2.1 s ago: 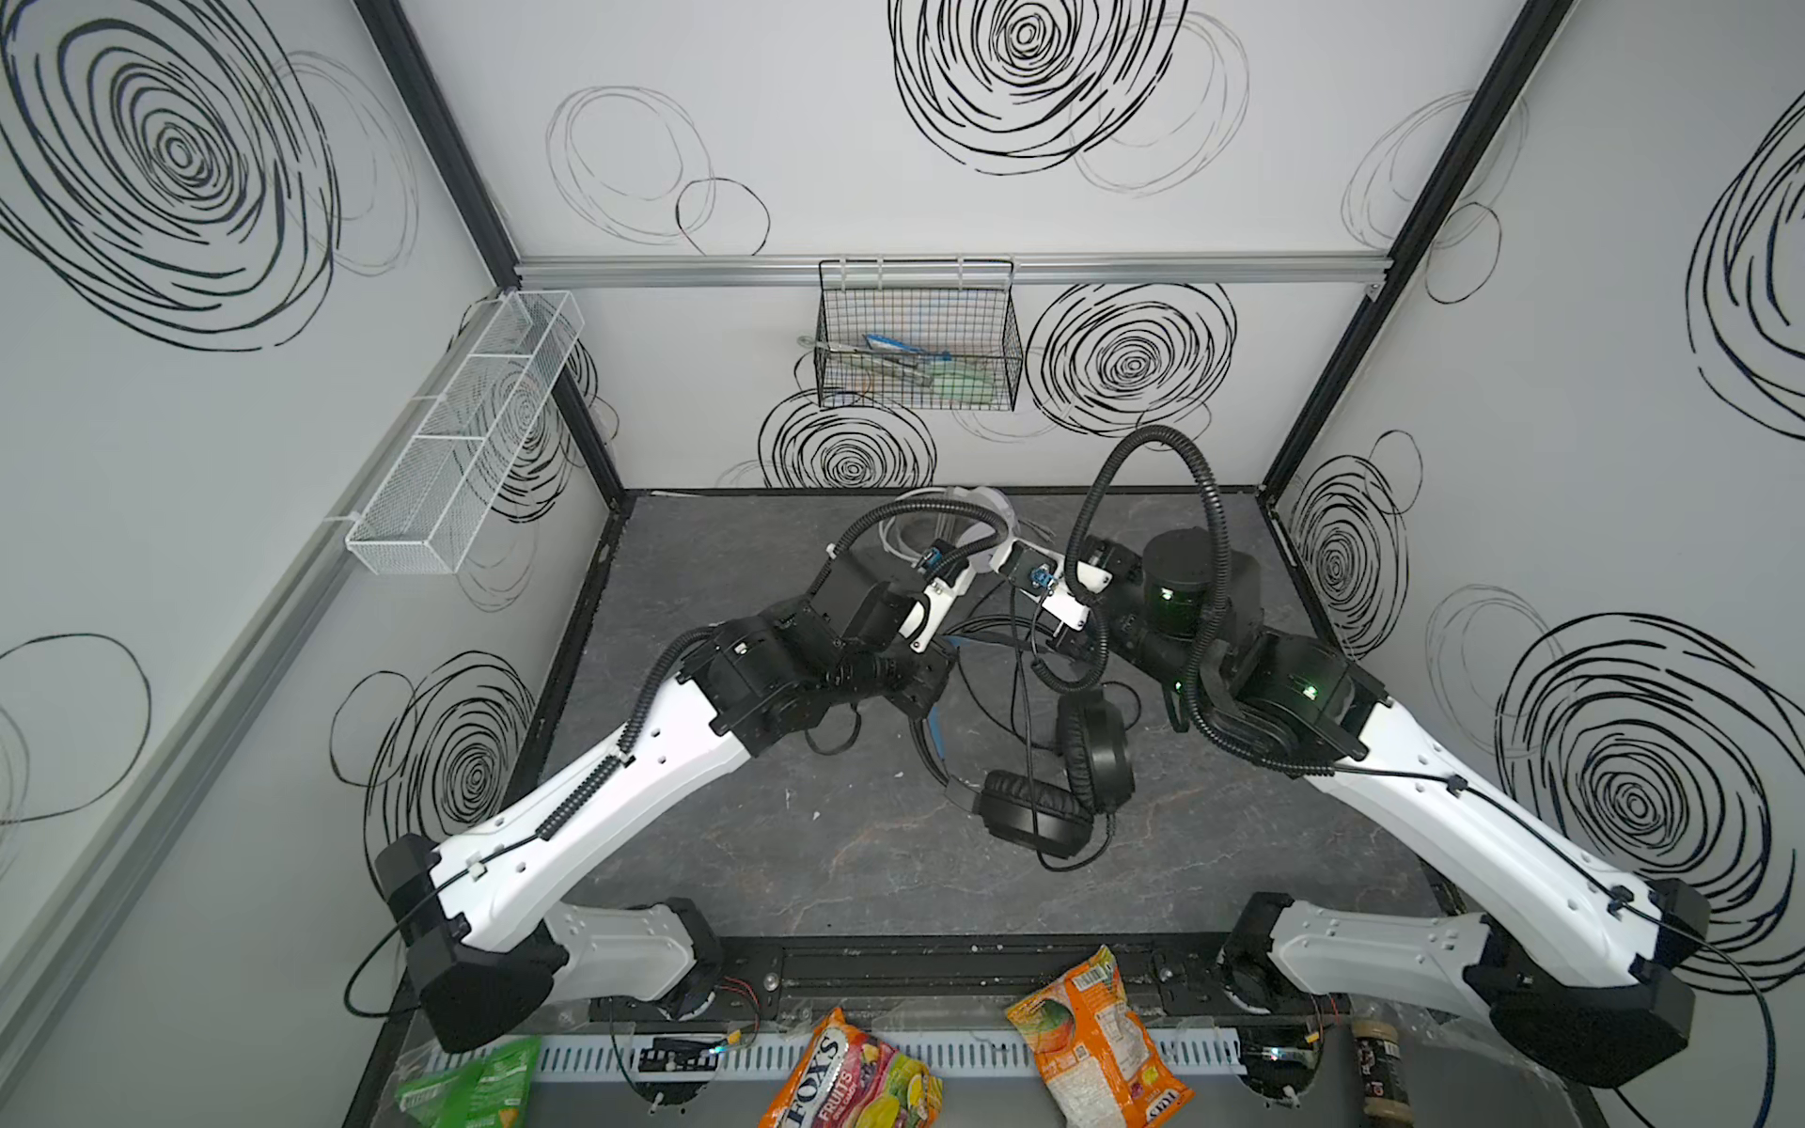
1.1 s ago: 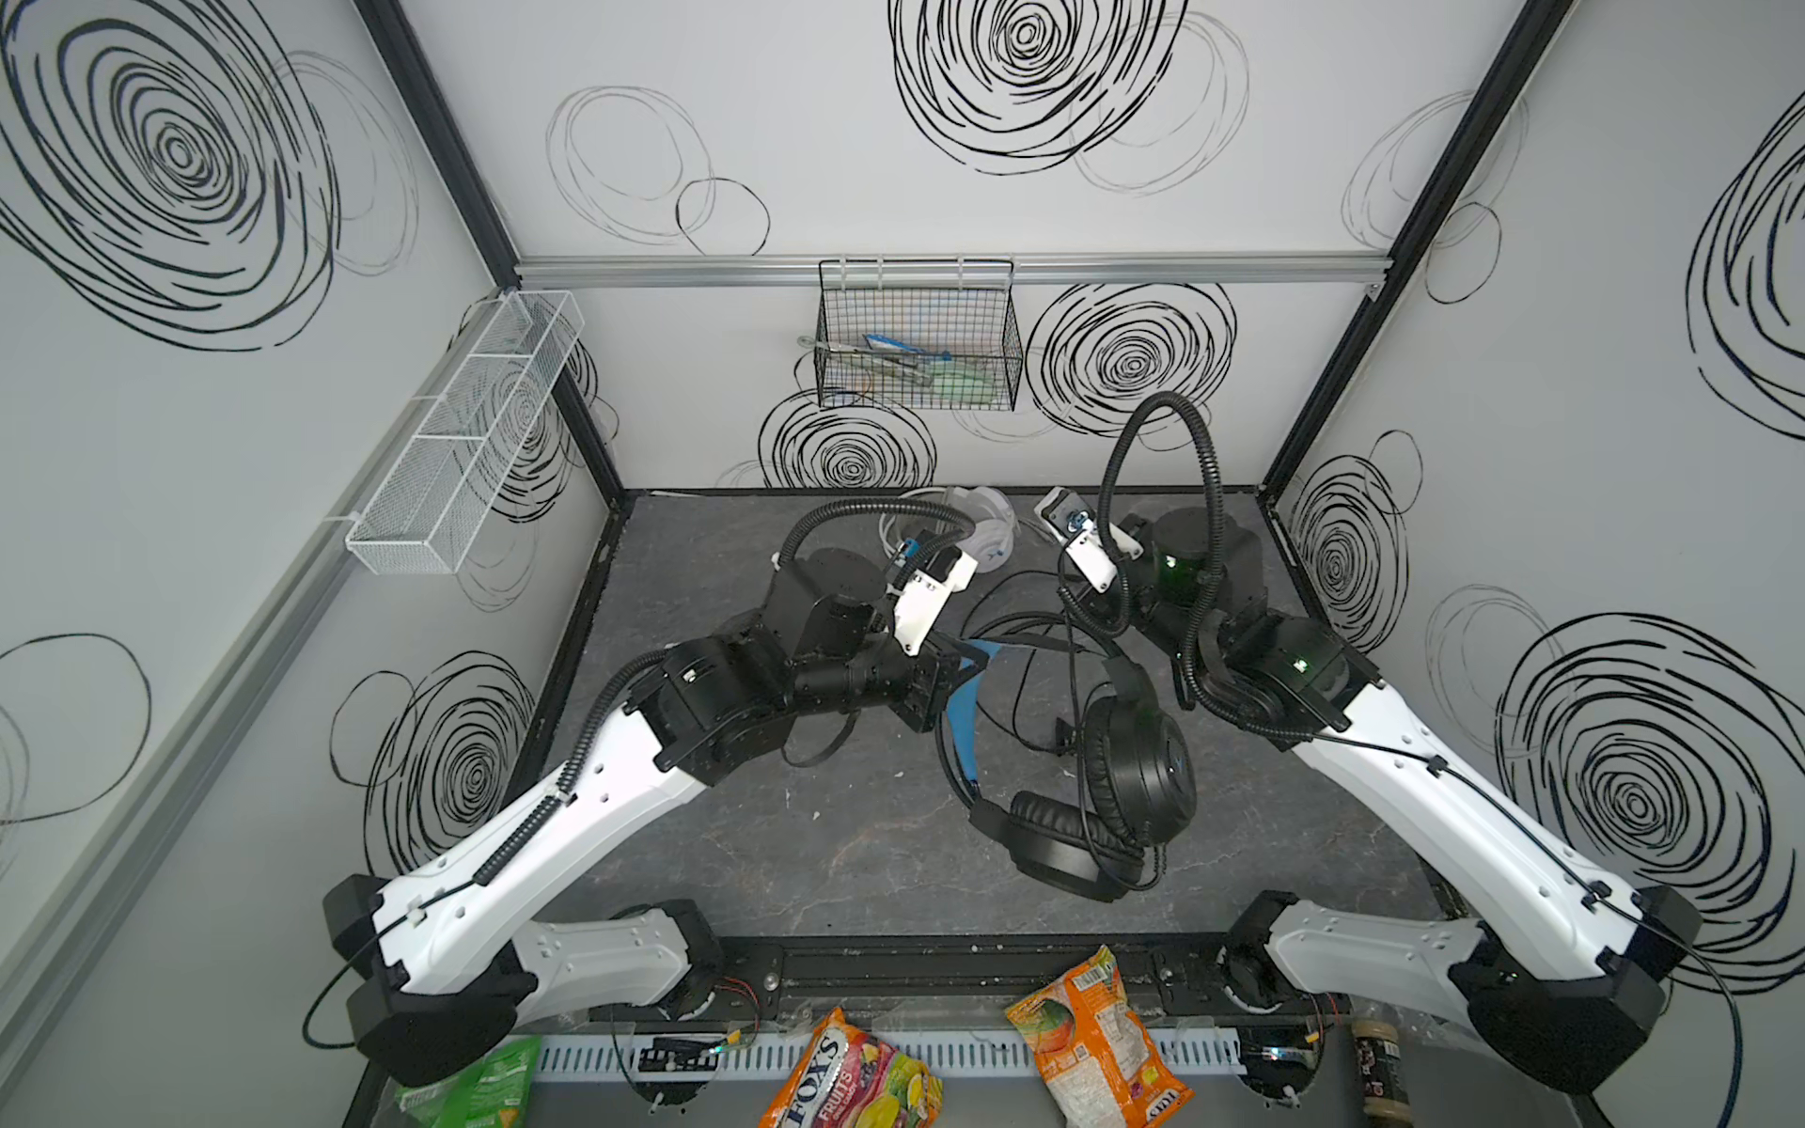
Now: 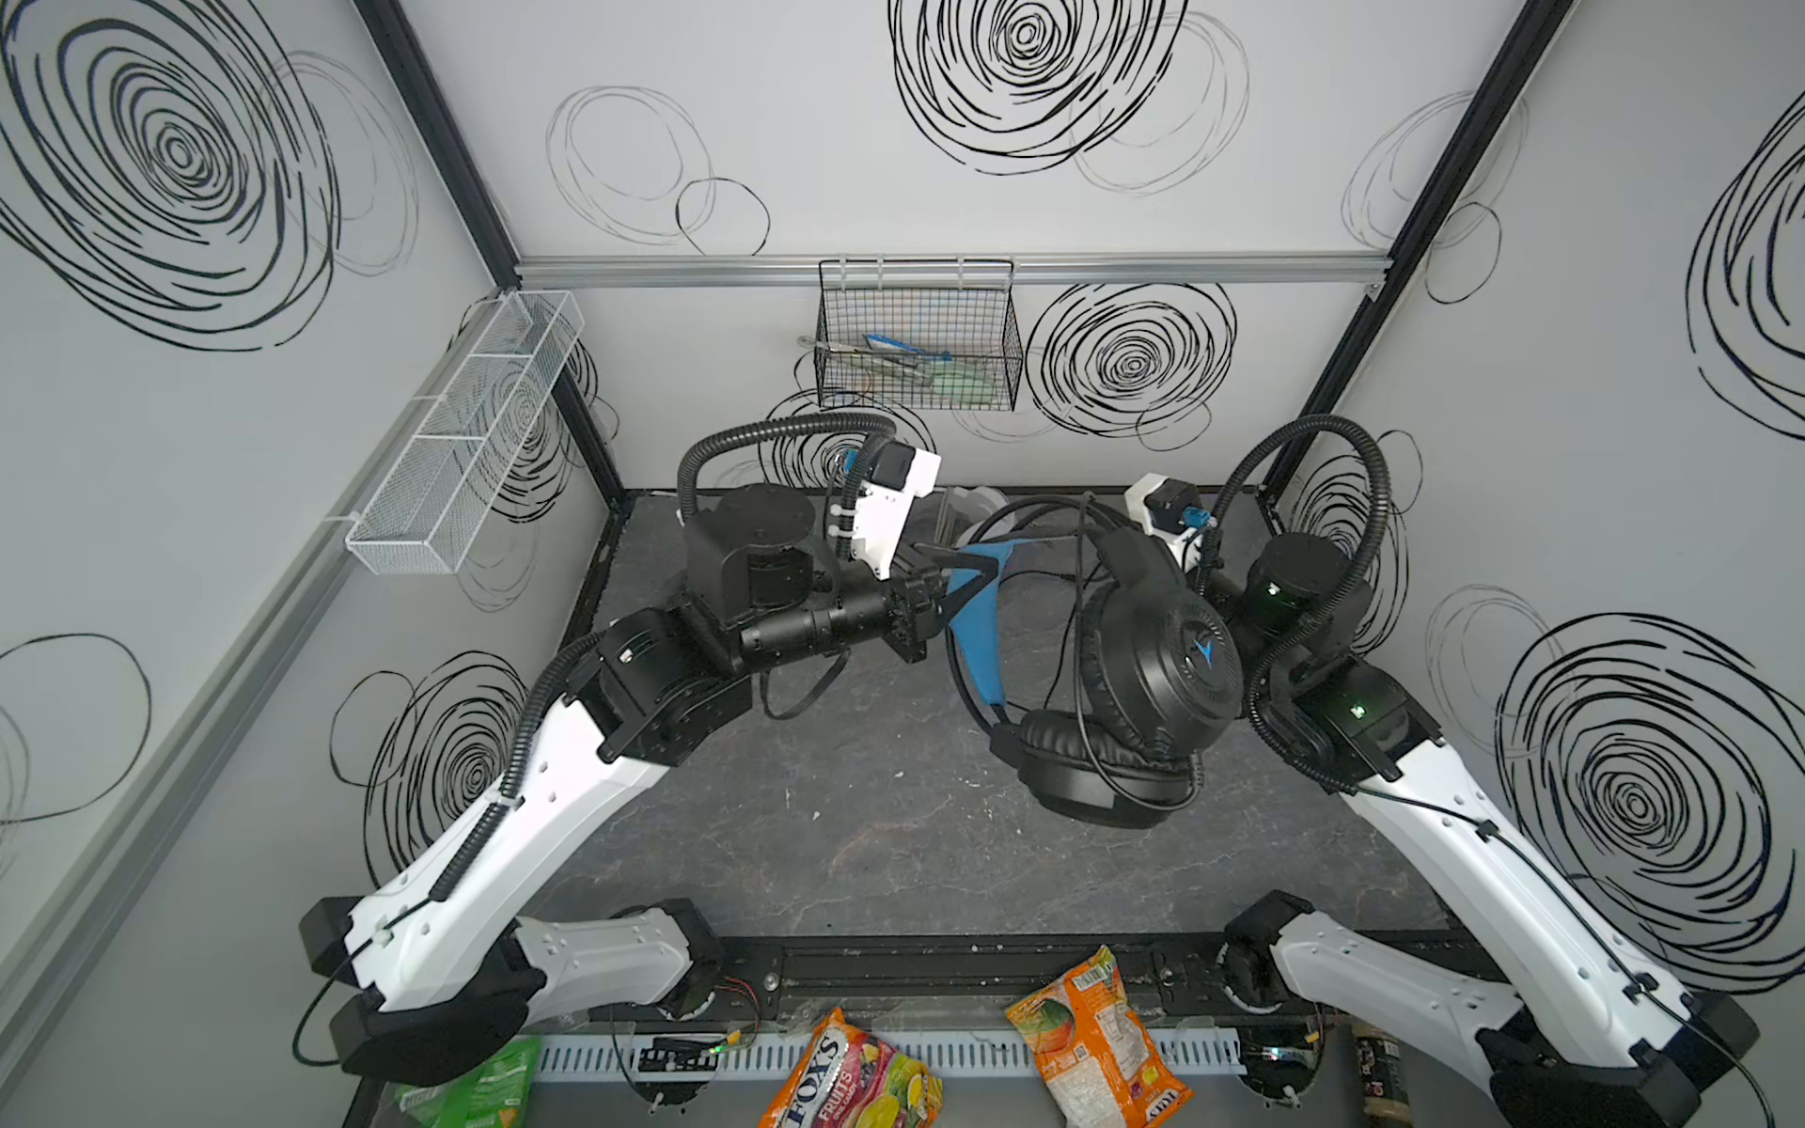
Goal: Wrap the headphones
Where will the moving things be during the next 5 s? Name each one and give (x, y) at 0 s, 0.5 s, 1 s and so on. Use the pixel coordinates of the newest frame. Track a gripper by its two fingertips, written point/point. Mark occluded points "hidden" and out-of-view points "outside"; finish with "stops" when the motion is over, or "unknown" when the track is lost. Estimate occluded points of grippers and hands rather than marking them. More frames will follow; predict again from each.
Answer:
black headphones with blue band and cable: (1103, 666) (1110, 656) (1124, 653) (1152, 637) (1189, 589) (1196, 515) (1185, 458) (1155, 406) (1106, 354) (1035, 357) (986, 420)
robot's left gripper: (991, 567)/(994, 569) (993, 556)/(996, 558) (1000, 556)/(1003, 558) (1020, 530)/(1023, 531) (1041, 489)/(1044, 490) (1032, 424)/(1036, 425) (1012, 390)/(1016, 391) (983, 355)/(987, 355) (935, 338)/(939, 337) (855, 346)/(859, 345) (835, 402)/(839, 401)
robot's right gripper: (1084, 525)/(1094, 516) (1119, 502)/(1120, 502) (1119, 513)/(1120, 512) (1087, 546)/(1105, 529) (1072, 569)/(1096, 538) (1047, 599)/(1067, 573) (1024, 613)/(1036, 596) (1020, 629)/(1026, 622) (1015, 645)/(1016, 644) (1003, 702)/(1003, 701) (991, 714)/(992, 713)

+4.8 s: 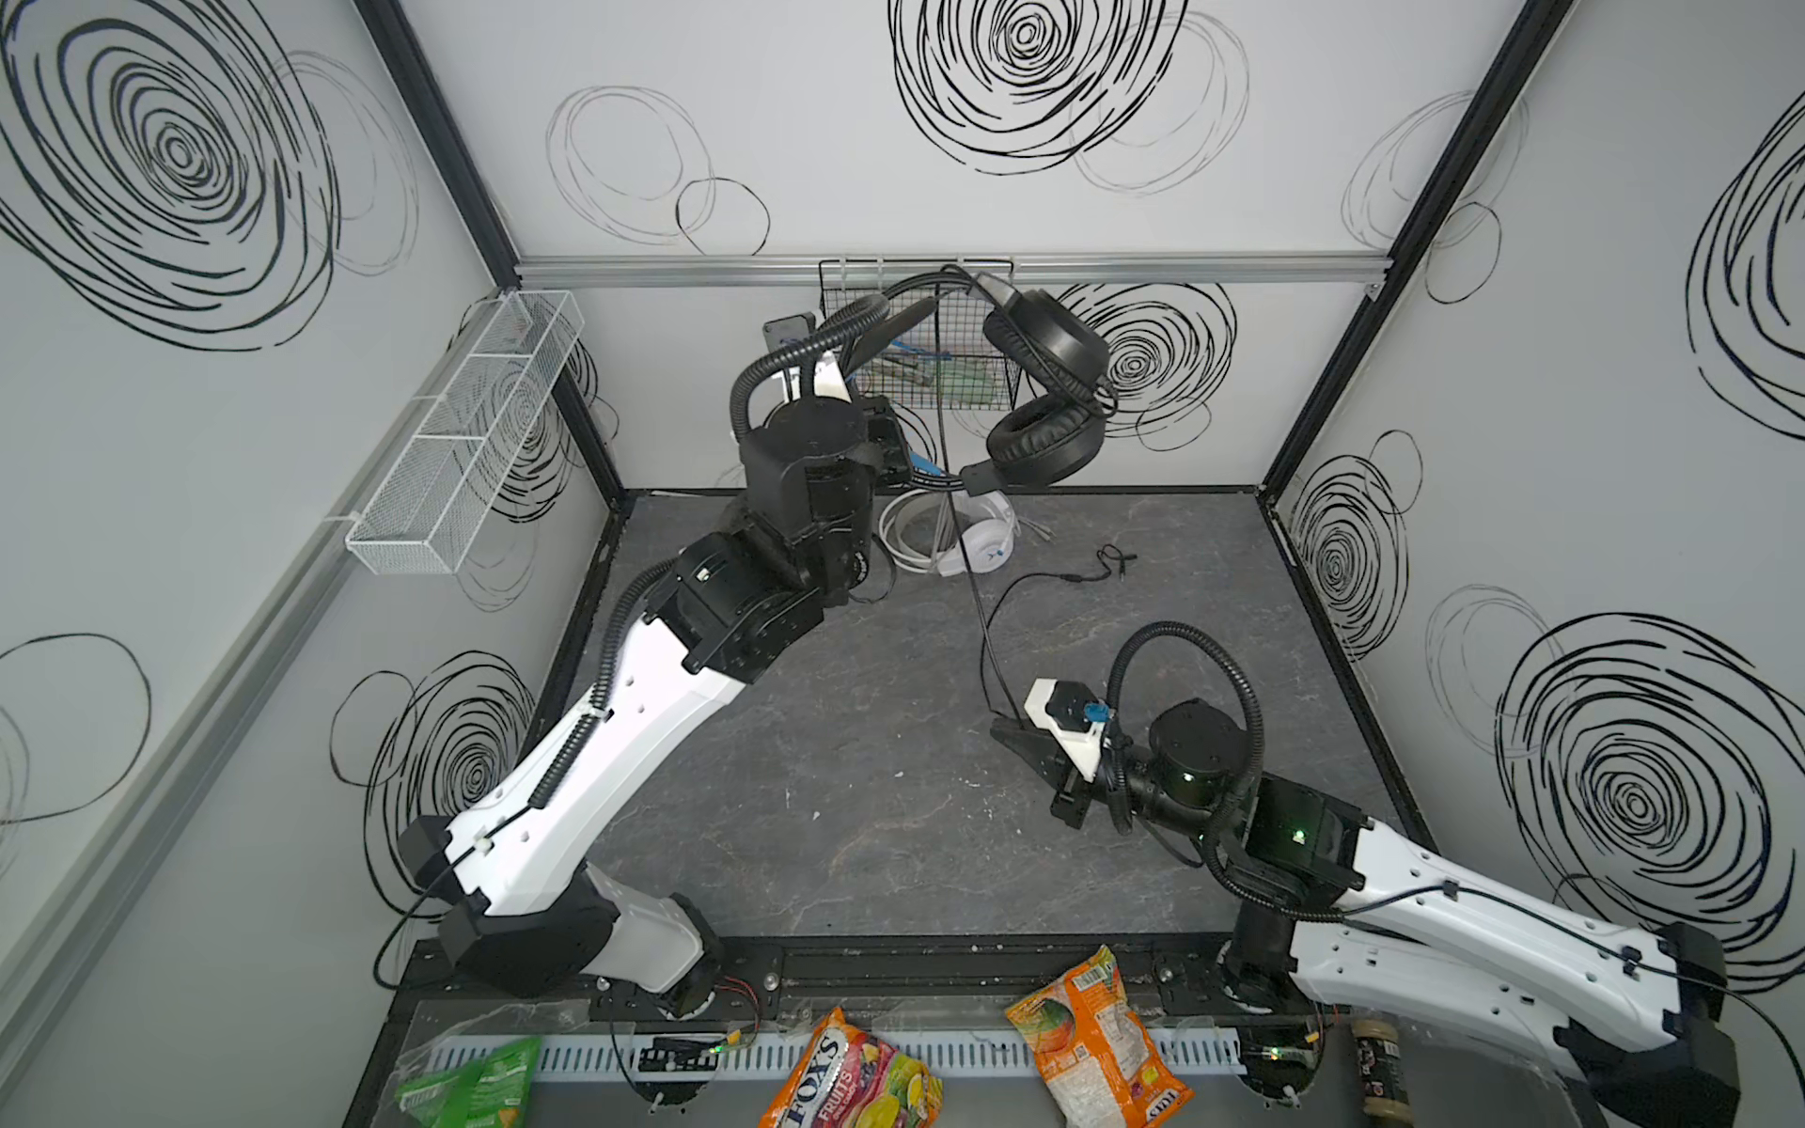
black headphones with blue band and cable: (993, 378) (976, 475) (975, 546) (1010, 632) (1037, 678) (1045, 682) (1062, 666) (1088, 639) (1128, 601) (1140, 547) (1091, 472)
robot's left gripper: (839, 378)/(843, 377) (845, 451)/(849, 451) (847, 492)/(851, 492) (903, 550)/(907, 552) (942, 586)/(945, 588) (949, 586)/(953, 589) (961, 580)/(964, 582) (963, 527)/(967, 530) (983, 493)/(987, 495) (981, 445)/(984, 446) (937, 417)/(940, 418)
robot's right gripper: (992, 729)/(993, 728) (1002, 665)/(1002, 664) (1030, 609)/(1031, 608) (1074, 571)/(1075, 570) (1098, 551)/(1099, 550) (1111, 544)/(1115, 541) (1126, 544)/(1146, 530) (1112, 552)/(1123, 544) (1089, 572)/(1099, 564) (1059, 605)/(1068, 594) (1037, 638)/(1038, 637)

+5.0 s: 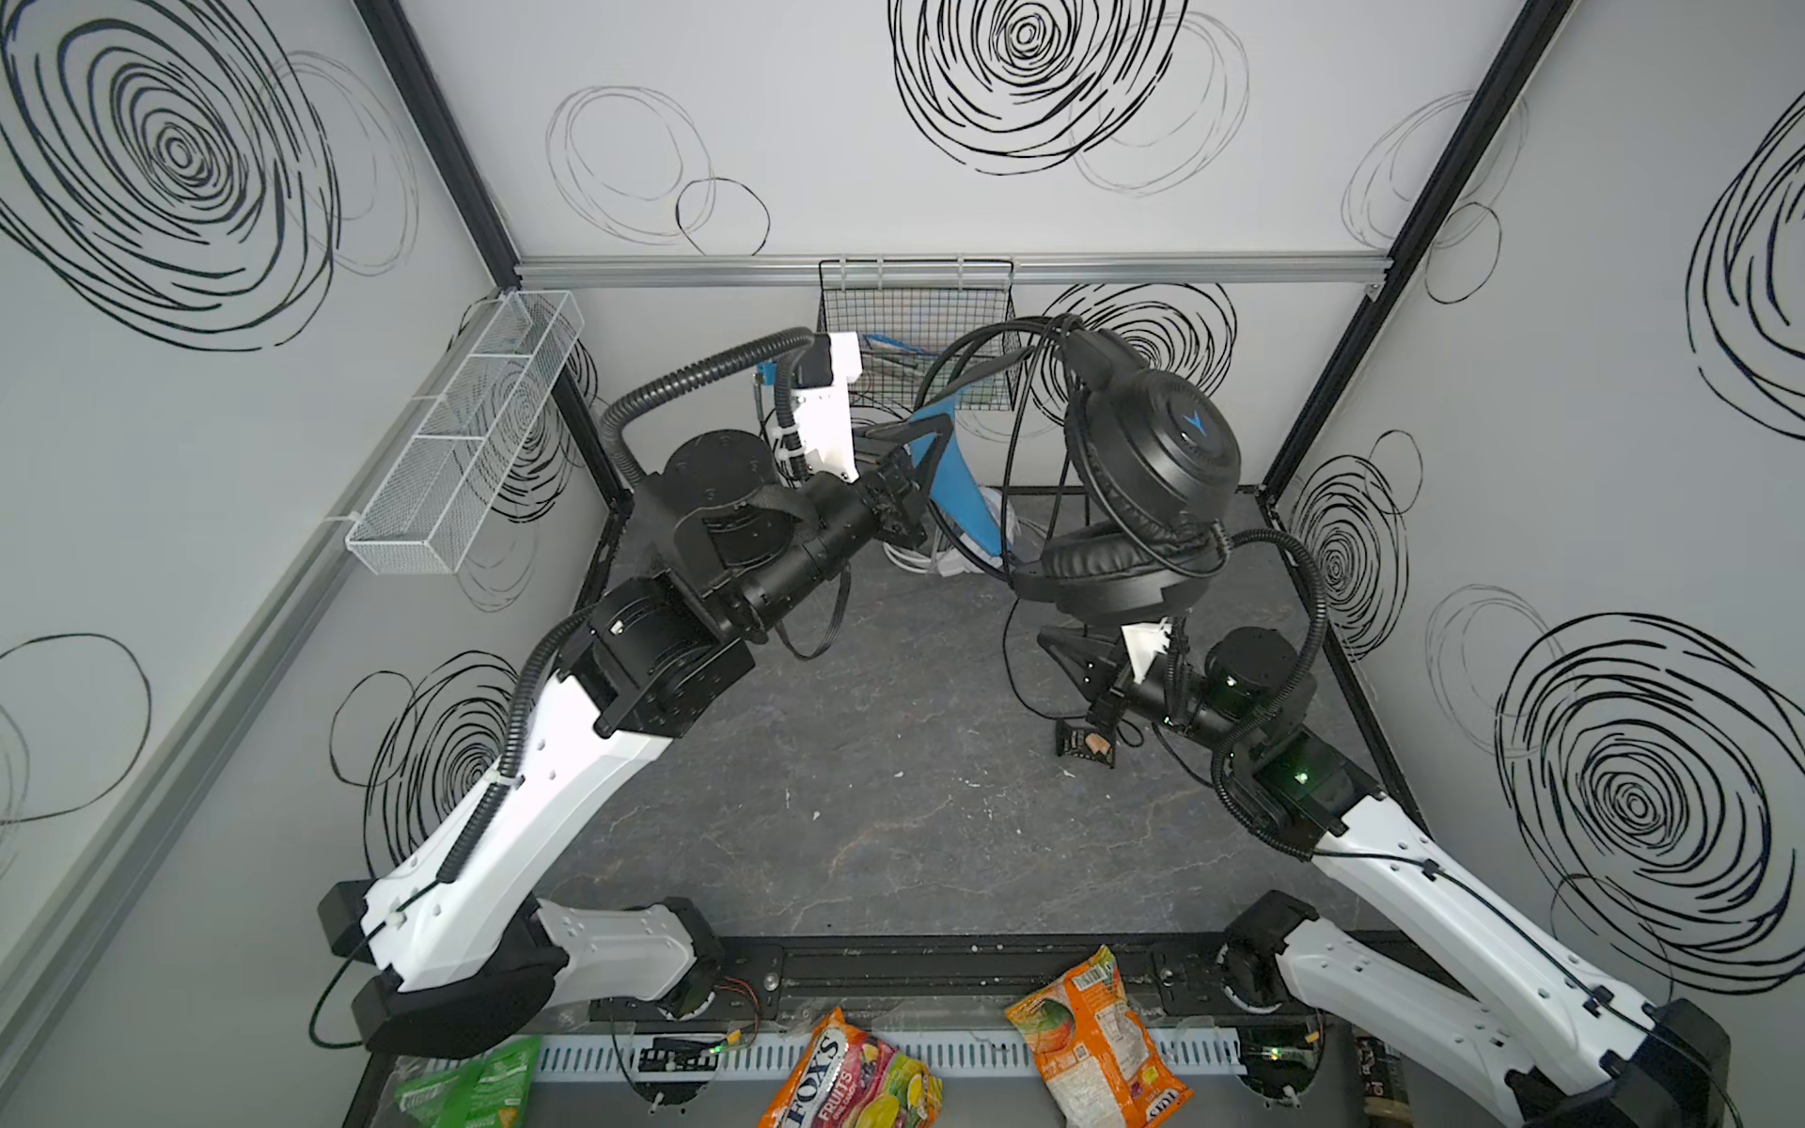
black headphones with blue band and cable: (1091, 471) (1089, 485) (1075, 429) (1016, 392) (962, 362) (938, 390) (923, 478) (953, 616) (997, 691) (1018, 693) (1038, 667)
robot's left gripper: (939, 418)/(943, 419) (935, 421)/(938, 421) (918, 386)/(922, 386) (903, 378)/(906, 378) (803, 361)/(806, 360) (816, 397)/(819, 396) (800, 466)/(804, 465) (849, 560)/(853, 561) (910, 623)/(913, 624) (924, 621)/(928, 623) (940, 584)/(944, 586)
robot's right gripper: (1038, 636)/(1039, 635) (1018, 676)/(1019, 674) (1011, 706)/(1013, 702) (1005, 715)/(1006, 714) (1002, 766)/(1002, 764) (950, 811)/(951, 809) (975, 772)/(976, 769) (1036, 664)/(1037, 662) (1070, 580)/(1071, 578) (1093, 570)/(1095, 568) (1107, 559)/(1111, 556)

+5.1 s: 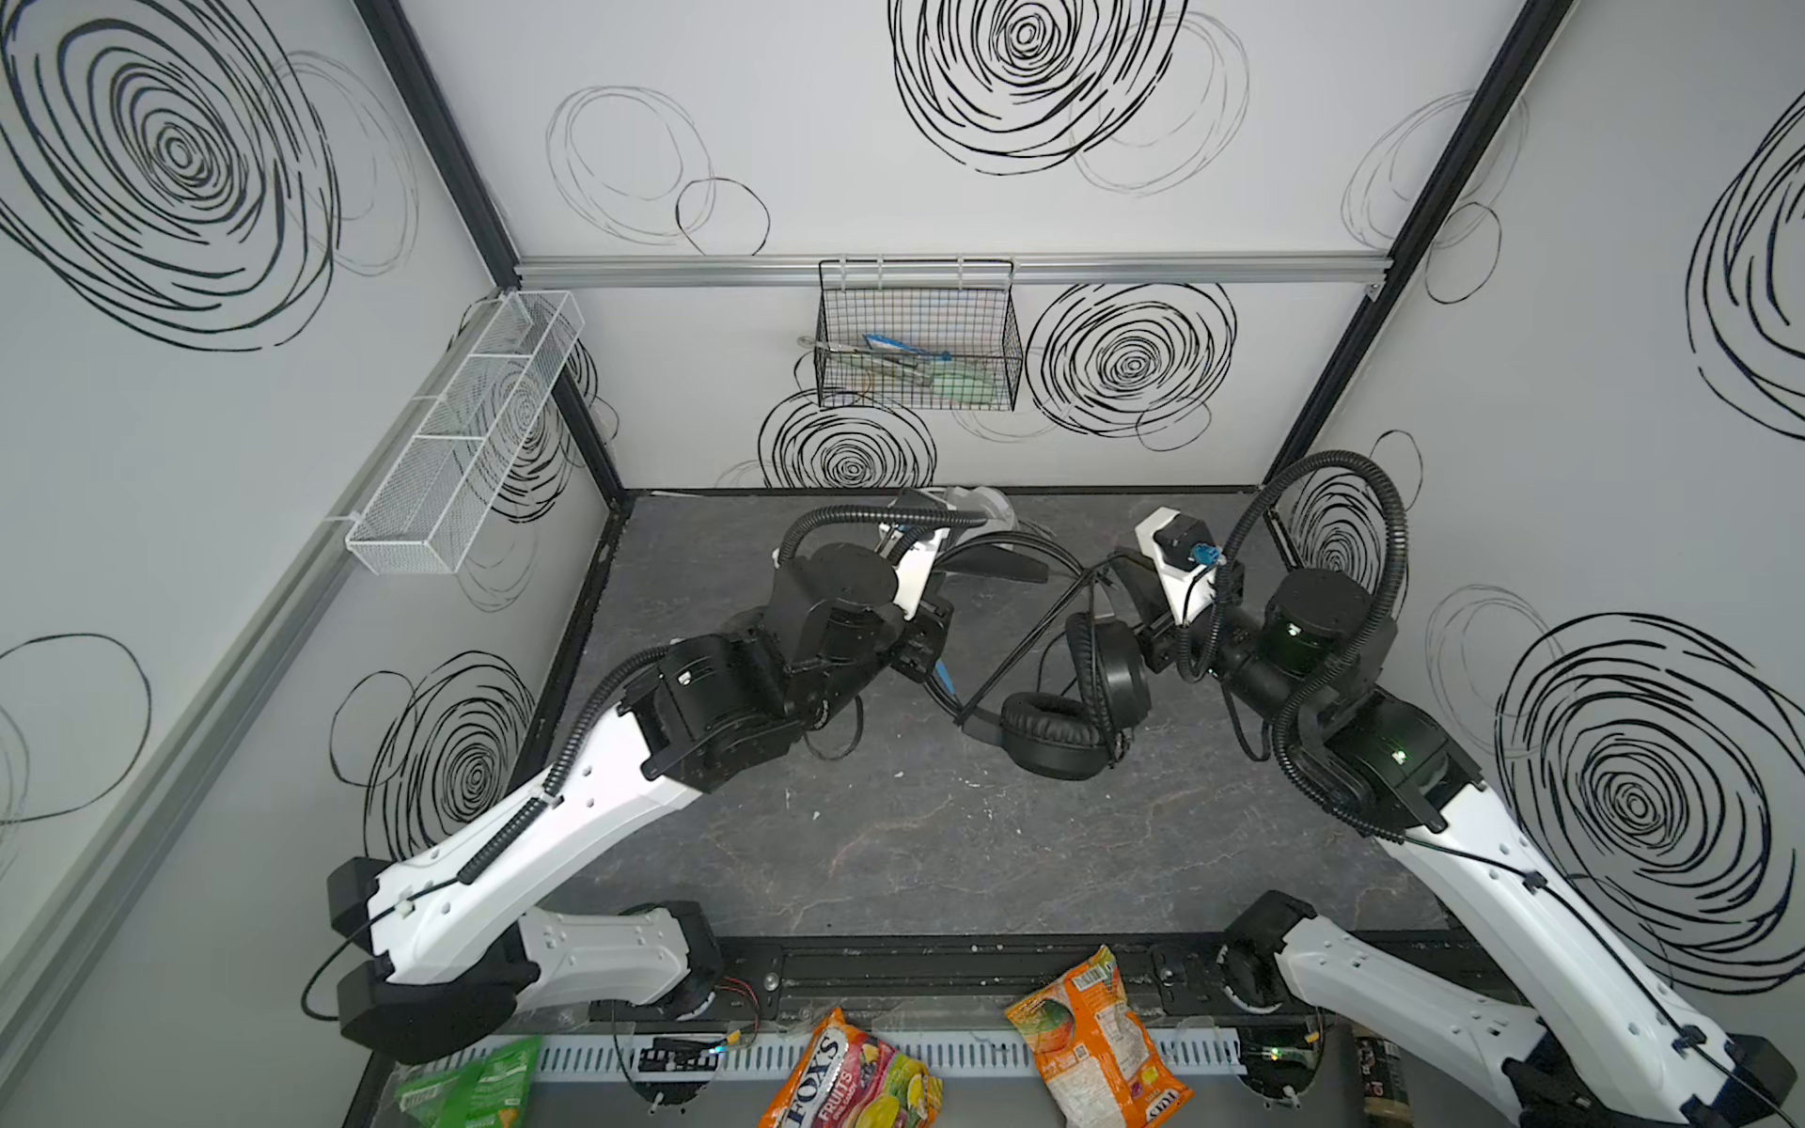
black headphones with blue band and cable: (1043, 657) (1089, 618) (1125, 591) (1141, 572) (1144, 546) (1123, 488) (1077, 412) (1010, 448) (1001, 557) (1000, 634) (1014, 672)
robot's left gripper: (942, 573)/(946, 575) (968, 518)/(971, 520) (991, 483)/(995, 485) (993, 474)/(997, 476) (986, 449)/(990, 451) (959, 420)/(963, 421) (932, 382)/(935, 382) (880, 417)/(884, 417) (899, 482)/(903, 483) (903, 552)/(907, 554) (928, 575)/(931, 577)
robot's right gripper: (1110, 554)/(1115, 550) (1104, 564)/(1118, 552) (1071, 606)/(1091, 581) (1063, 612)/(1076, 595) (1045, 653)/(1053, 641) (1035, 667)/(1035, 666) (996, 728)/(996, 727) (980, 724)/(980, 723) (1010, 666)/(1010, 665) (1047, 620)/(1048, 619) (1069, 611)/(1070, 608)

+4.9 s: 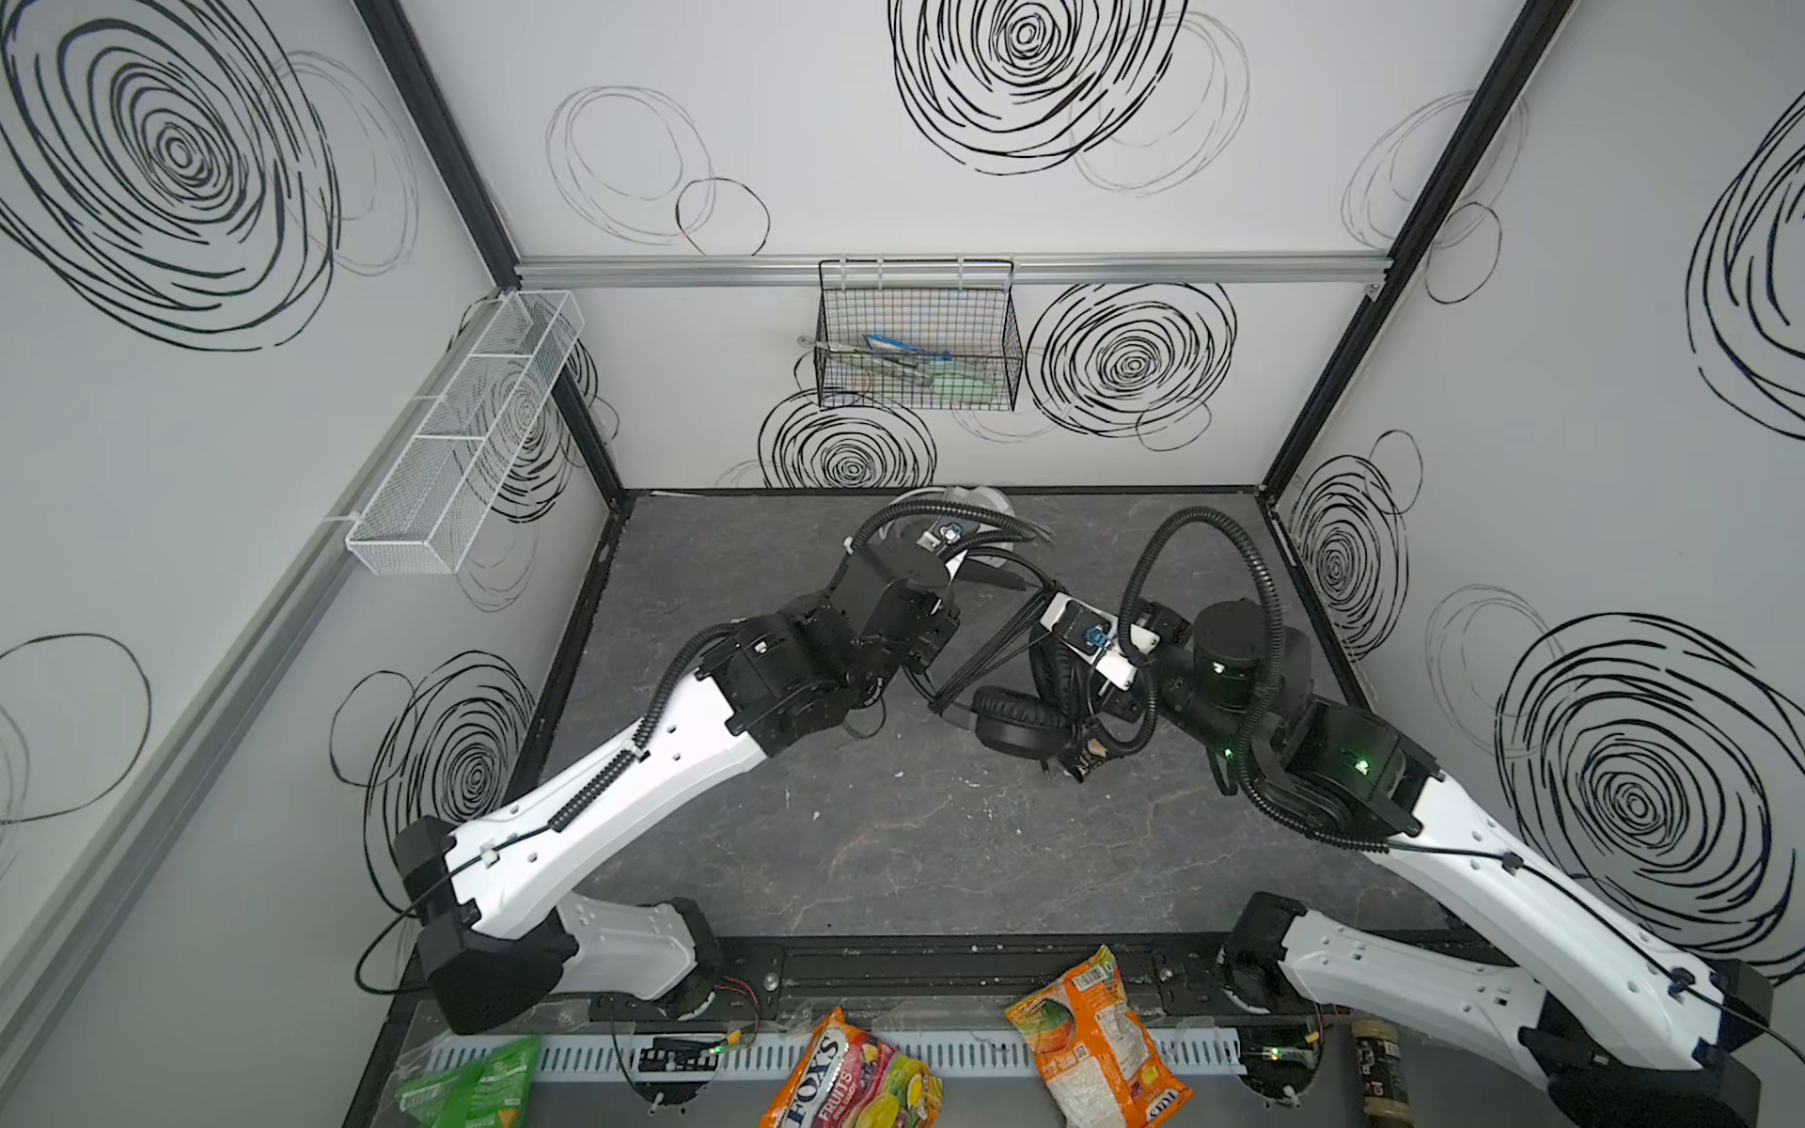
black headphones with blue band and cable: (1015, 666) (1007, 696) (1011, 696) (1036, 663) (1071, 620) (1088, 594) (1089, 566) (1075, 530) (1060, 494) (1060, 472) (1035, 451)
robot's left gripper: (925, 574)/(928, 576) (937, 591)/(940, 593) (939, 601)/(942, 604) (953, 559)/(957, 562) (958, 517)/(962, 519) (964, 494)/(968, 496) (961, 482)/(964, 484) (939, 465)/(942, 467) (914, 460)/(917, 460) (931, 446)/(934, 445) (904, 440)/(908, 439)
robot's right gripper: (1066, 611)/(1067, 609) (1078, 619)/(1082, 612) (1106, 605)/(1110, 600) (1121, 584)/(1129, 577) (1104, 606)/(1130, 585) (1074, 650)/(1099, 624) (1065, 645)/(1085, 623) (1063, 651)/(1071, 642) (1060, 655)/(1062, 654) (1037, 680)/(1038, 679) (1008, 692)/(1009, 691)

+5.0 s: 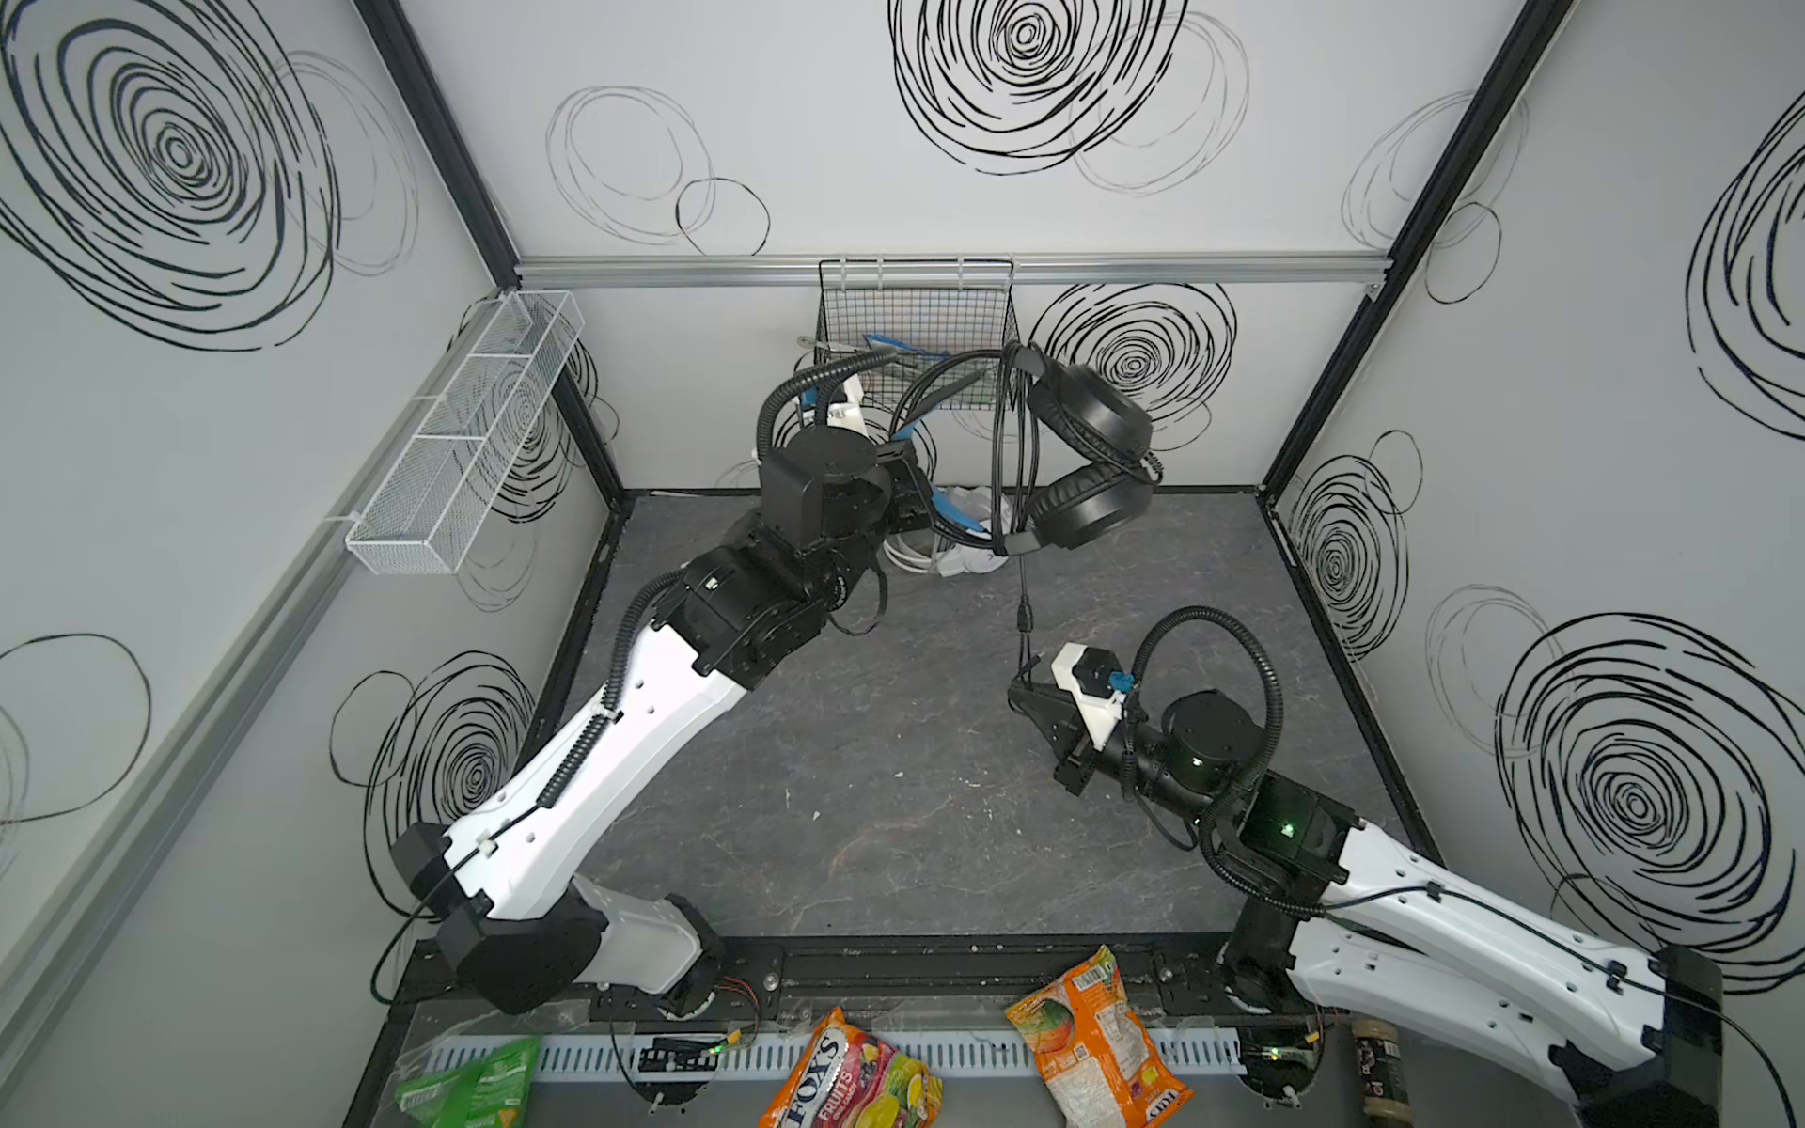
black headphones with blue band and cable: (1035, 451) (1038, 477) (1060, 477) (1050, 521) (1039, 566) (1039, 600) (1058, 623) (1064, 622) (1066, 624) (1045, 674) (1038, 691)
robot's left gripper: (905, 440)/(908, 439) (923, 458)/(927, 457) (950, 465)/(954, 464) (920, 502)/(923, 502) (922, 529)/(925, 529) (946, 562)/(949, 563) (977, 581)/(980, 581) (988, 588)/(992, 589) (994, 596)/(998, 597) (980, 650)/(983, 650) (970, 662)/(973, 663)
robot's right gripper: (1008, 692)/(1009, 691) (1007, 699)/(1008, 697) (996, 702)/(997, 700) (1011, 644)/(1012, 643) (1044, 580)/(1045, 579) (1044, 592)/(1046, 591) (1045, 601)/(1048, 599) (1043, 596)/(1060, 582) (1041, 598)/(1075, 571) (1027, 664)/(1058, 636) (1016, 673)/(1048, 645)

